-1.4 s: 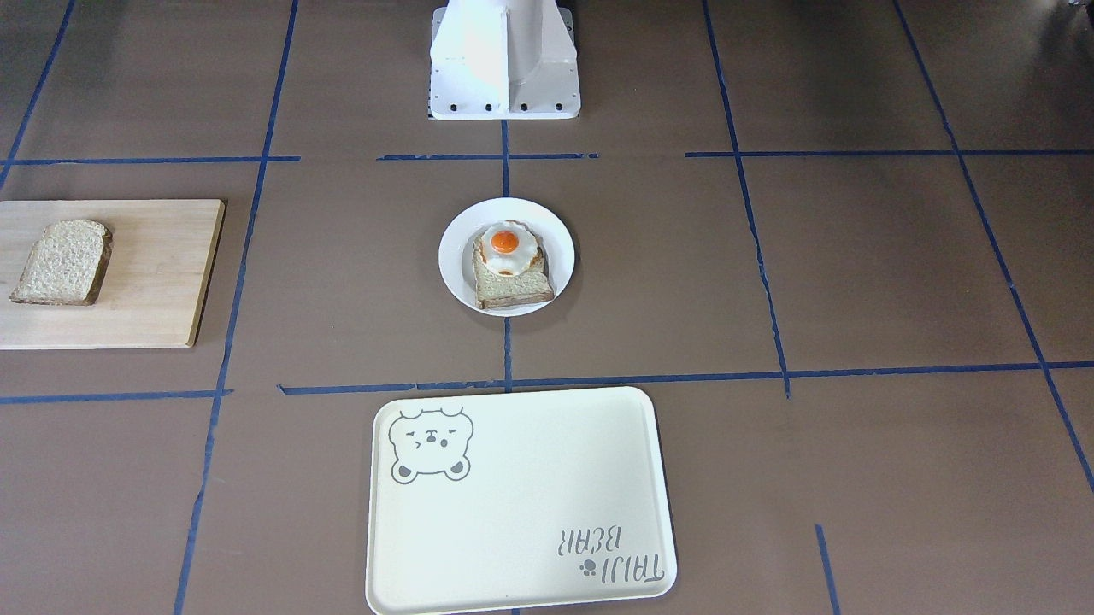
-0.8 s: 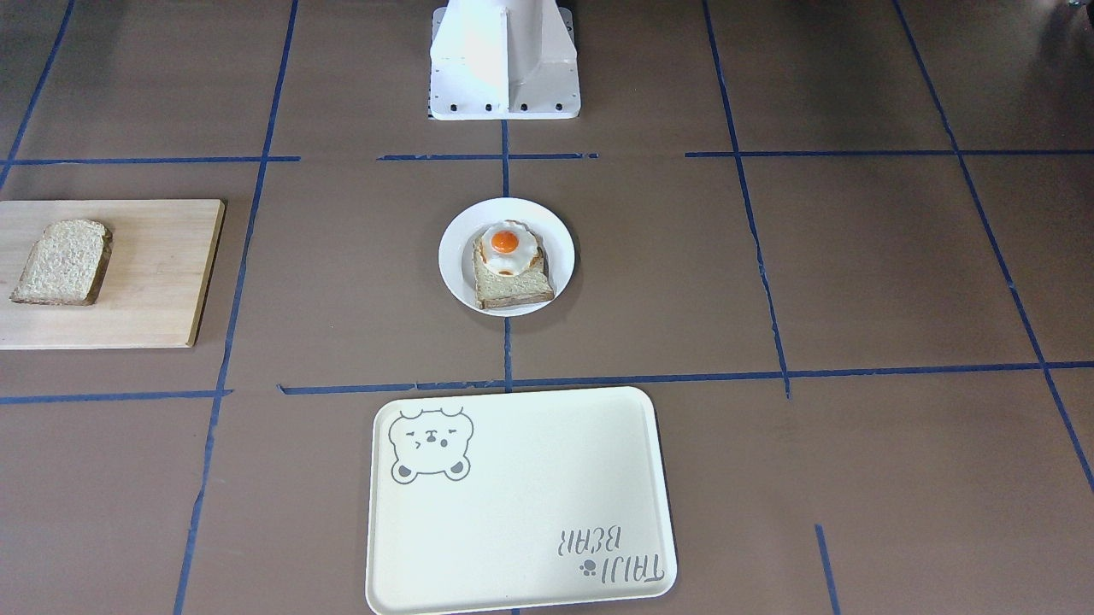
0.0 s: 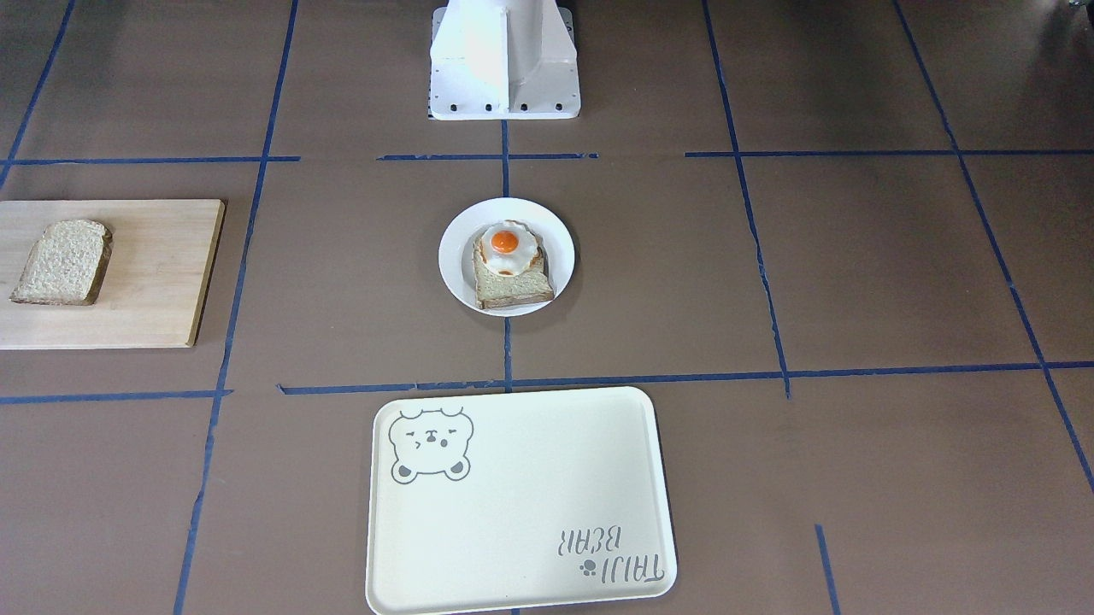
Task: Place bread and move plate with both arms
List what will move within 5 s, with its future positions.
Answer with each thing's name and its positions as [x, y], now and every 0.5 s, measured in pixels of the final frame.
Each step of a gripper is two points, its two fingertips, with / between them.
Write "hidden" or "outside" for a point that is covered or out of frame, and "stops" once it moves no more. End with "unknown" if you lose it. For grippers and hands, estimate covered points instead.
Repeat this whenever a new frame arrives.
robot's right gripper: outside outside outside outside outside outside [15, 248]/outside [38, 254]/outside [51, 259]/[2, 261] [53, 260]/[14, 262] [53, 261]/[23, 262]

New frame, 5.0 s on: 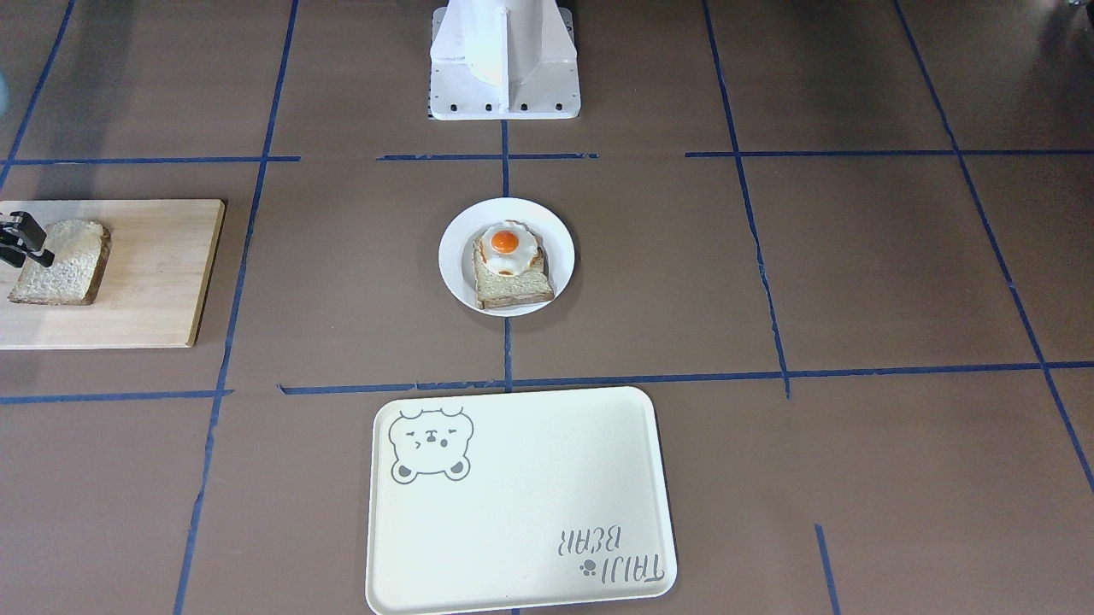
plain bread slice: [62, 263] [71, 262] [81, 260] [128, 264] [214, 272] [300, 280] [374, 272] [448, 264] [508, 257] stops
robot's right gripper: [52, 261]/[23, 262] [42, 262]/[37, 262] [47, 260]/[44, 260] [72, 246]/[70, 247] [120, 260]/[119, 260] [263, 269]/[262, 270] [458, 238]/[457, 239] [481, 243]/[480, 244] [477, 249]/[476, 250] stops

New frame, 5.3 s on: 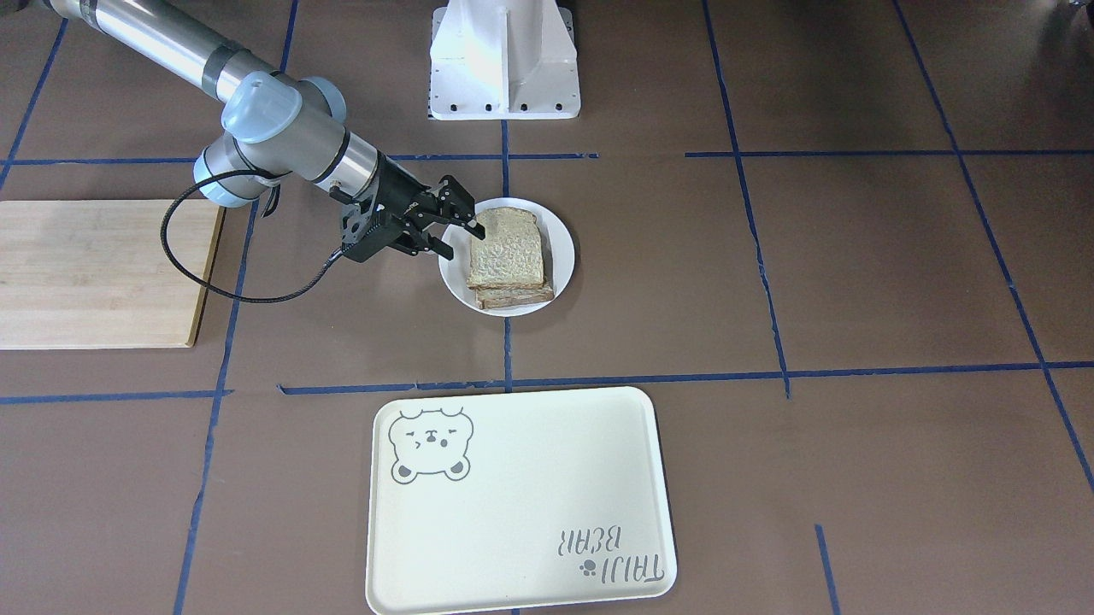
robot's left gripper: outside outside outside/[1039, 220] [982, 244]/[928, 238] [904, 262]/[860, 256] [796, 269]/[762, 262] [709, 272]/[683, 261] [644, 252]/[621, 244] [601, 239]/[583, 234] [580, 246]/[564, 242] [570, 242]/[554, 238]
robot's right gripper: [481, 239]/[456, 255] [433, 269]/[386, 293] [350, 323]/[293, 343] [252, 349]/[186, 364] [133, 313]/[50, 330] [51, 281]/outside [42, 281]/outside [46, 275]/outside stops

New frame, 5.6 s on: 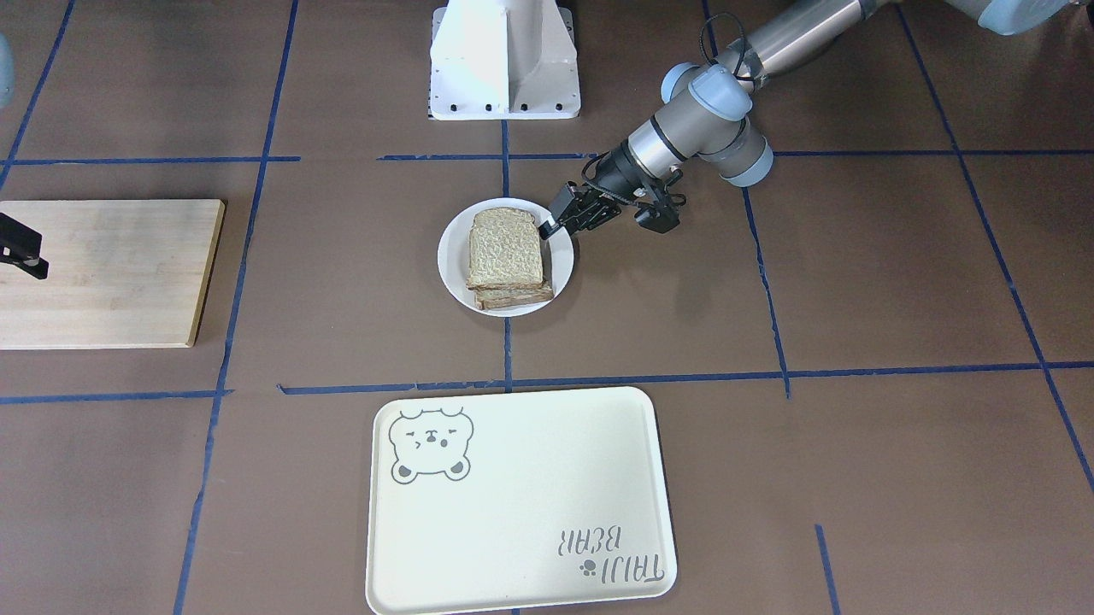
plain bread slice: [506, 249] [503, 250] [498, 252] [491, 253] [485, 260] [494, 320] [503, 379] [512, 431] [519, 466] [527, 501] [529, 506]
round white plate: [506, 256] [504, 257] [501, 258] [495, 259] [491, 265] [498, 322] [505, 378] [512, 427] [522, 461] [531, 494] [534, 500]
brown-crusted bread slice: [513, 270] [510, 271] [506, 272] [500, 274] [495, 281] [507, 339] [519, 397] [529, 447] [538, 479] [547, 511] [549, 517]
robot's left gripper: [555, 239]/[541, 236] [552, 239]/[539, 236] [548, 241]/[536, 238] [537, 238]/[535, 238] [532, 235]/[530, 234] [526, 245]/[524, 245] [522, 289]/[521, 289] [547, 400]/[546, 401] [552, 446]/[551, 448] [549, 438]/[546, 443] [586, 398]/[572, 417]
robot's right gripper: [42, 272]/outside [43, 271]/outside [42, 271]/outside [42, 271]/outside [41, 271]/outside [34, 272]/outside [28, 271]/outside [15, 271]/outside [7, 272]/outside stops

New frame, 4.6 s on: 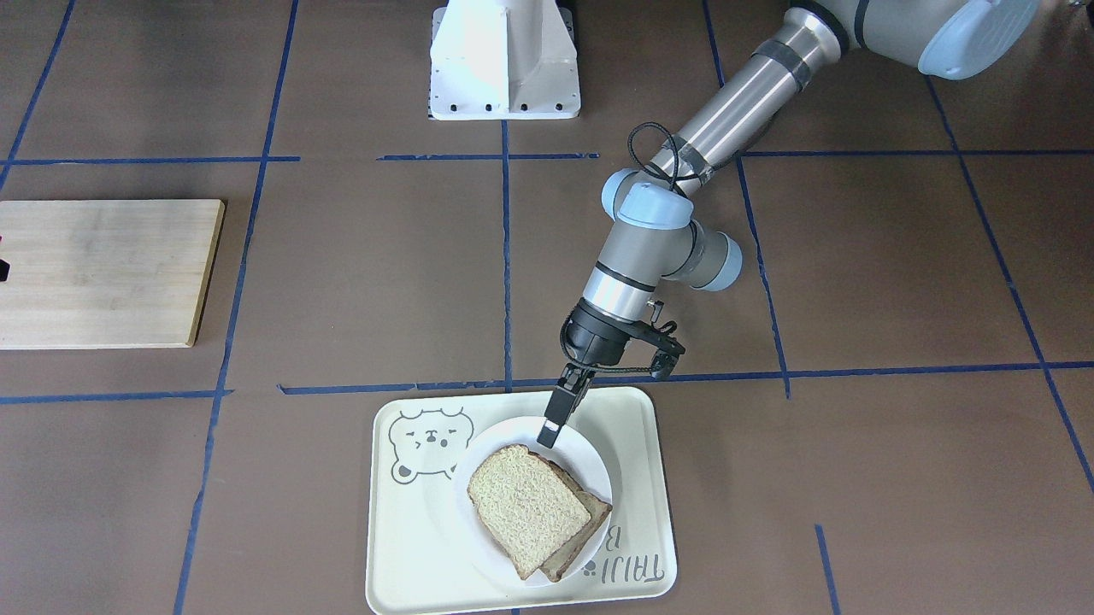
robot's left gripper: [551, 435]/[545, 443] [597, 391]/[583, 411] [720, 354]/[695, 374] [955, 318]/[919, 330] outside/[1049, 287] outside outside outside outside stops
robot's right gripper: [3, 274]/outside [3, 275]/outside outside outside outside outside outside outside outside outside outside

